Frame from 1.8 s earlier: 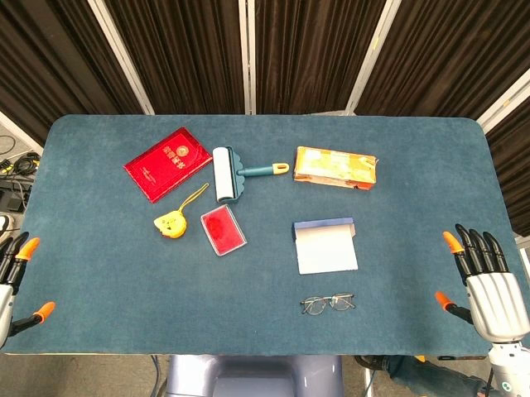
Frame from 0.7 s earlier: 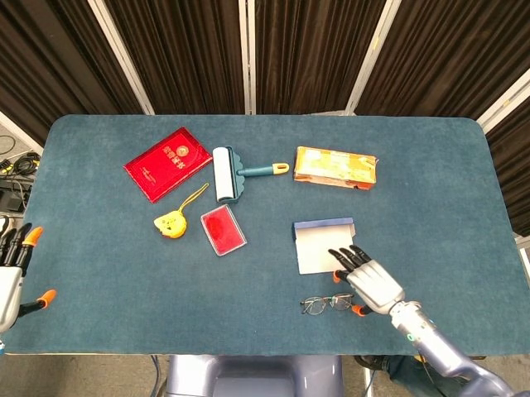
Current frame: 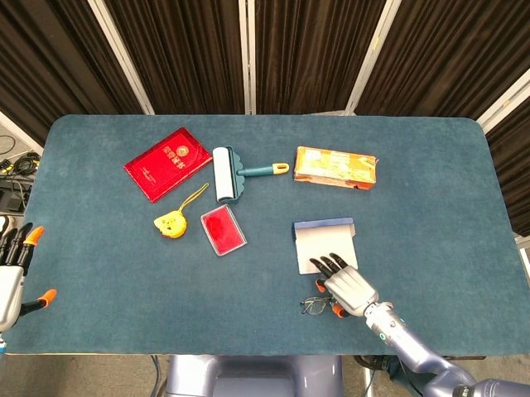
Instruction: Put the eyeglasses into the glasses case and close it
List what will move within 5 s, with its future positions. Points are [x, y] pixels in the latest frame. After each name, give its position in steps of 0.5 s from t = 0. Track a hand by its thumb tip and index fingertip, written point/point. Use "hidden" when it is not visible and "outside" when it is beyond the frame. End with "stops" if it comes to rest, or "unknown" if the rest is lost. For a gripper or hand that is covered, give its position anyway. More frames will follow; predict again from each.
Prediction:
thin-framed eyeglasses: [328, 304] [328, 304] [330, 298] [331, 283] [329, 249] [326, 235] stops
right robot hand: [334, 307]/[321, 290] [332, 308]/[324, 297] [332, 299]/[328, 293] [331, 283]/[331, 280] [331, 251]/[331, 249] [328, 240]/[324, 222] [327, 244]/[314, 200] [327, 243]/[312, 194] [327, 236]/[313, 187] [328, 237]/[315, 187] [339, 266]/[315, 219]

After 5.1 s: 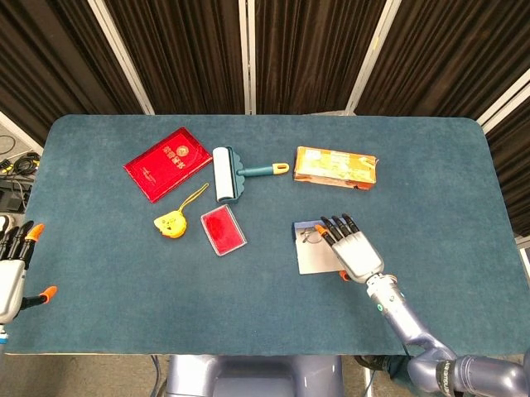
thin-framed eyeglasses: [325, 234] [325, 234] [325, 234] [325, 233] [324, 231] [322, 226] [321, 225] [320, 246] [328, 279] [327, 281] hidden
blue folding glasses case: [325, 246] [325, 246] [325, 246] [325, 246] [323, 242] [322, 232] [321, 232] [318, 247] [326, 280] stops
right robot hand: [341, 272]/[316, 226] [336, 274]/[311, 229] [334, 274]/[309, 231] [333, 273]/[311, 236] [330, 269]/[314, 241] [326, 255]/[315, 234] [326, 253]/[317, 236] [328, 261]/[323, 246] [335, 286]/[330, 277] [334, 287]/[327, 276] [329, 285]/[311, 265]

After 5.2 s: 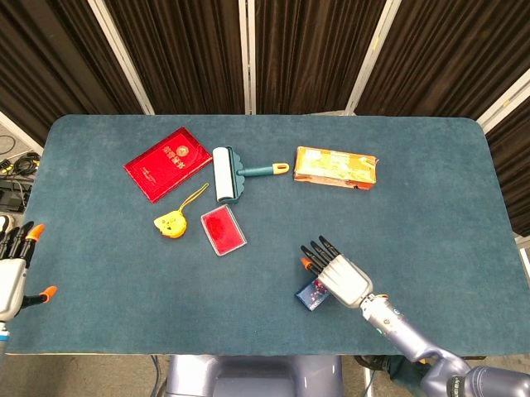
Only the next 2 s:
right robot hand: [327, 285]/[302, 259] [327, 286]/[296, 261] [326, 288]/[302, 272] [324, 288]/[302, 271] [325, 285]/[296, 261]

